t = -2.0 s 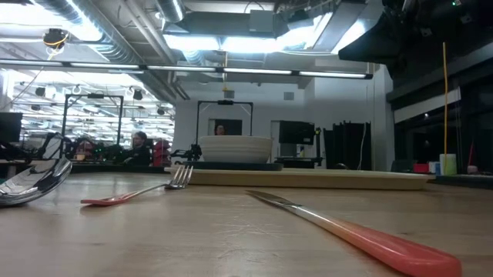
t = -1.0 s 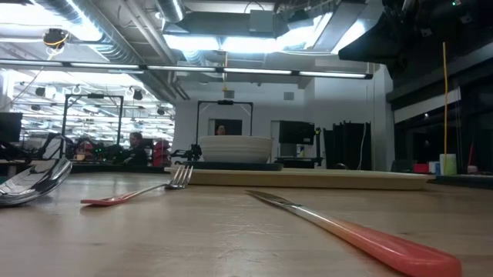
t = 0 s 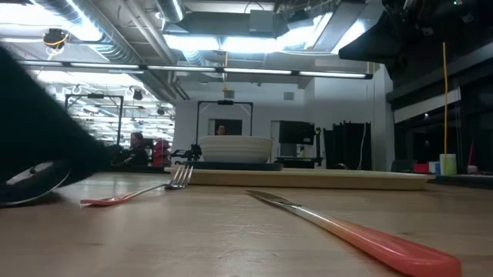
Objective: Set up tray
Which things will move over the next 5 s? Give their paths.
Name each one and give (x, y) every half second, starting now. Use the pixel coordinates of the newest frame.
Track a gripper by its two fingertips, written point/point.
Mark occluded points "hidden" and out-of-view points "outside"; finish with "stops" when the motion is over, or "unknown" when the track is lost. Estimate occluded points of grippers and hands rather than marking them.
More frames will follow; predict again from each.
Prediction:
green cloth napkin: (35, 131) (101, 95) (173, 81) (238, 82) (280, 78) (294, 77) (294, 80) (293, 82) (295, 82) (297, 82) (299, 82)
robot's left gripper: outside outside outside outside (255, 6)/(255, 6) (274, 13)/(274, 13) (274, 22)/(274, 22) (274, 25)/(274, 25) (276, 23)/(276, 23) (281, 18)/(281, 18) (277, 22)/(277, 22)
robot's right gripper: (339, 52)/(339, 52) (339, 52)/(339, 52) (336, 39)/(336, 40) outside outside outside (307, 5)/(307, 6) (287, 8)/(290, 12) (278, 20)/(283, 23) (280, 28)/(284, 30) (282, 33)/(286, 34)

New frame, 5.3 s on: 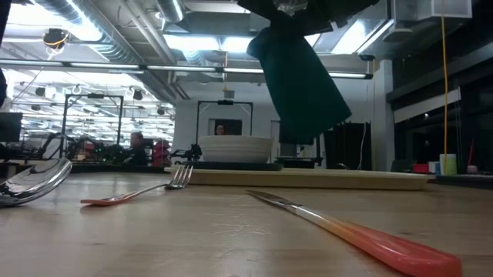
green cloth napkin: (300, 83) (301, 82) (305, 80) (316, 78) (331, 92) (338, 114) (338, 140) (341, 155) (345, 158) (349, 162) (356, 165)
robot's left gripper: (279, 21)/(279, 21) (280, 21)/(280, 21) (281, 20)/(281, 20) (280, 17)/(281, 17) outside (257, 0)/(257, 0) (249, 3)/(249, 2) (249, 1)/(249, 1) stops
robot's right gripper: (284, 35)/(289, 35) (282, 32)/(286, 34) (286, 37)/(286, 37) (302, 25)/(302, 25) (315, 61)/(315, 61) (317, 86)/(317, 86) (310, 114)/(310, 113) (322, 150)/(321, 150) (330, 161)/(329, 161) (331, 161)/(331, 161) (334, 161)/(332, 161)

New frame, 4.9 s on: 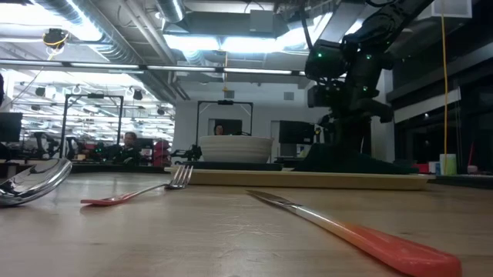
green cloth napkin: (354, 164) (362, 169) stops
robot's left gripper: outside outside (243, 3)/(243, 3) (237, 43)/(237, 43) (206, 55)/(206, 55) (201, 81)/(201, 81) stops
robot's right gripper: (334, 161)/(332, 161) (335, 158)/(330, 160) (335, 154)/(328, 157) (342, 122)/(335, 123) (320, 116)/(316, 118) (318, 151)/(313, 149) (323, 178)/(318, 175) (317, 163)/(313, 160) (319, 164)/(314, 161) (334, 161)/(331, 156) (355, 156)/(356, 153)

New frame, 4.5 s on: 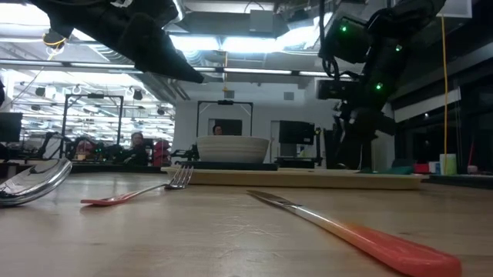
green cloth napkin: (364, 170) (364, 170) (364, 170) (363, 170) (363, 170) (359, 170) (354, 170) stops
robot's right gripper: (334, 161)/(331, 156) (355, 156)/(356, 153) (360, 158)/(363, 156) (364, 169)/(365, 169) (364, 177)/(364, 177) (350, 172)/(350, 172) (339, 166)/(339, 166) (328, 152)/(328, 152) (321, 145)/(321, 144) (324, 144)/(320, 143) (322, 161)/(317, 156)

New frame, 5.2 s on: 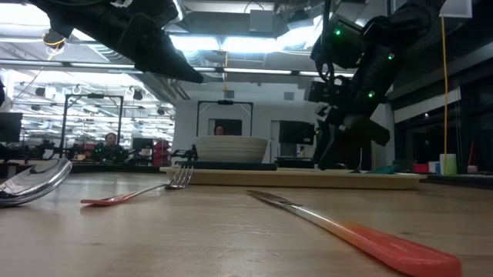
green cloth napkin: (354, 170) (353, 170) (351, 170) (351, 170) (350, 170) (350, 170) (348, 170) (347, 170) stops
robot's right gripper: (319, 168)/(313, 161) (316, 183)/(311, 176) (313, 181)/(308, 173) (307, 180)/(303, 172) (309, 181)/(307, 174) (309, 179)/(308, 178) (321, 169)/(320, 168) (314, 153)/(314, 152) (347, 168)/(346, 168) (364, 173)/(361, 172) (372, 175)/(358, 168)

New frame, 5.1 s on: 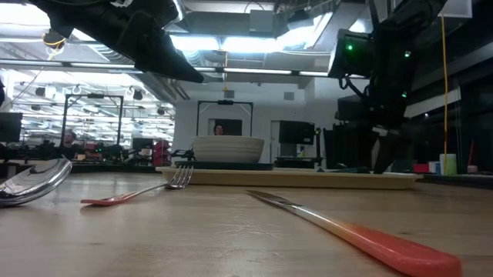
robot's right gripper: (374, 174)/(359, 167) (342, 138)/(338, 132) (339, 161)/(339, 161) (339, 170)/(339, 170) (324, 176)/(324, 176) (316, 173)/(316, 173) (313, 173)/(313, 173) (307, 175)/(307, 175) (304, 172)/(304, 172) (313, 132)/(313, 132) (326, 97)/(326, 97)

